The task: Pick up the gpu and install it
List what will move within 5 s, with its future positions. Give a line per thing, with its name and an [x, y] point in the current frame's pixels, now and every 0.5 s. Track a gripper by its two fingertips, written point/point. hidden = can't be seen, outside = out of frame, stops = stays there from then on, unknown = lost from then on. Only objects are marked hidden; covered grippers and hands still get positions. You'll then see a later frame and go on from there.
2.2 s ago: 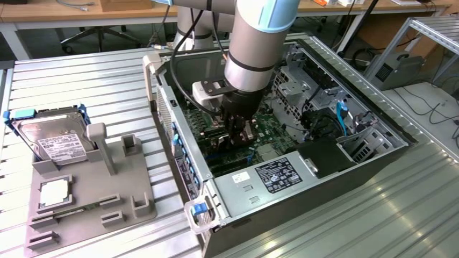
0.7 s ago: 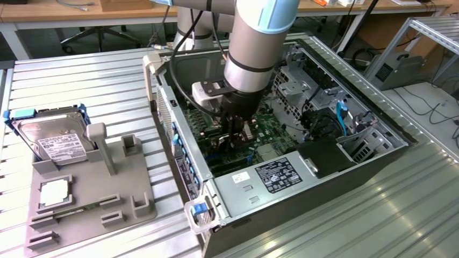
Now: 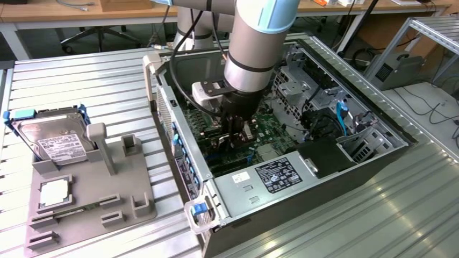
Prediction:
gripper: [225, 132]/[232, 145] [226, 128]/[233, 141] [227, 125]/[233, 139] [227, 125]/[234, 139] [227, 126]/[234, 140] [227, 126]/[234, 140] [227, 126]/[234, 140] [228, 128]/[233, 138] [230, 132]/[231, 134] stops

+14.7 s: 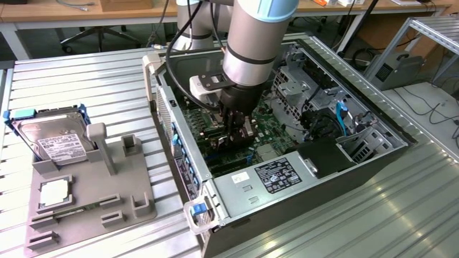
gripper: [226, 134]/[229, 140] [225, 135]/[228, 141] [225, 135]/[228, 141] [225, 135]/[228, 141] [224, 131]/[230, 144] [222, 124]/[234, 148] [221, 120]/[235, 150] [222, 120]/[237, 149] stops

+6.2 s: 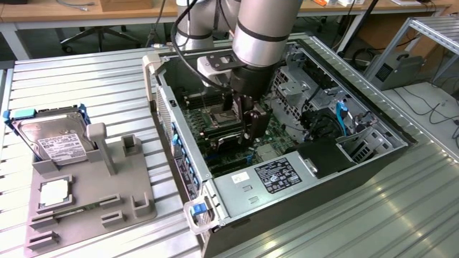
gripper: [228, 107]/[244, 136] [229, 99]/[246, 129] [230, 96]/[247, 126] [230, 96]/[247, 126] [230, 97]/[247, 126] [232, 104]/[243, 123] [234, 110]/[240, 119] [237, 114]/[237, 115] [237, 114]/[237, 115] [236, 114]/[236, 115] [233, 118]/[233, 118]

